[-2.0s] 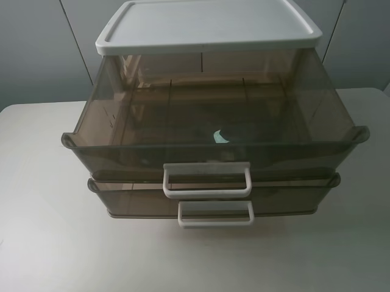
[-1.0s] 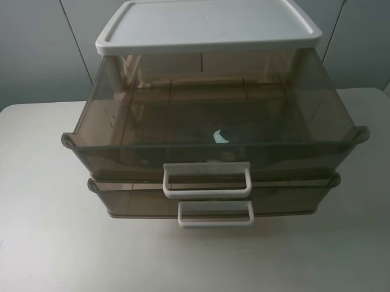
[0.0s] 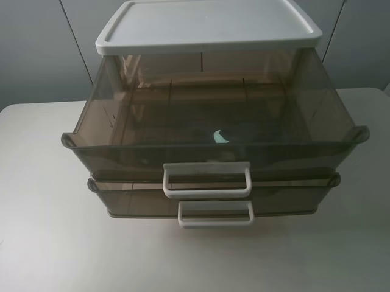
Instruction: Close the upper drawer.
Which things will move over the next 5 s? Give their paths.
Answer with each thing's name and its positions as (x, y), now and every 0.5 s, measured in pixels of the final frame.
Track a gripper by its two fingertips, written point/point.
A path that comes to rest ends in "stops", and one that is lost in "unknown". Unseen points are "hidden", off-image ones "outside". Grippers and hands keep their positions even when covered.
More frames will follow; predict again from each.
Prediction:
translucent brown drawer with white handle: (212, 118) (212, 118) (212, 118) (212, 118) (212, 118) (212, 118) (214, 114) (213, 102) (212, 89) (211, 80) (211, 78)
black robot gripper: outside (346, 127)/(367, 210) (272, 135)/(276, 229) (247, 169)/(256, 256) (221, 203)/(237, 283) (214, 218)/(234, 291) (222, 201)/(228, 291) (216, 175)/(214, 264) (212, 148)/(207, 232) (209, 127)/(200, 207) (211, 113)/(199, 189)

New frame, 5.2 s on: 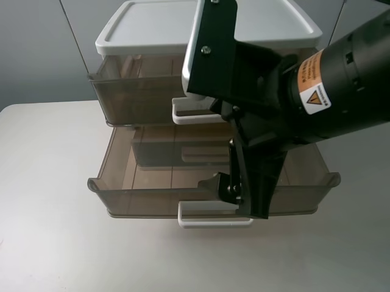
translucent brown drawer with white handle: (211, 77) (211, 77) (211, 77) (210, 75) (210, 71) (209, 66) (208, 63) stops
black robot gripper: (211, 108)/(199, 184) (210, 111)/(191, 190) (197, 137)/(183, 212) (199, 126)/(182, 196) (202, 113)/(186, 180) (204, 103)/(187, 167) (201, 94)/(184, 154) (204, 85)/(185, 147) (273, 68)/(245, 142) outside outside

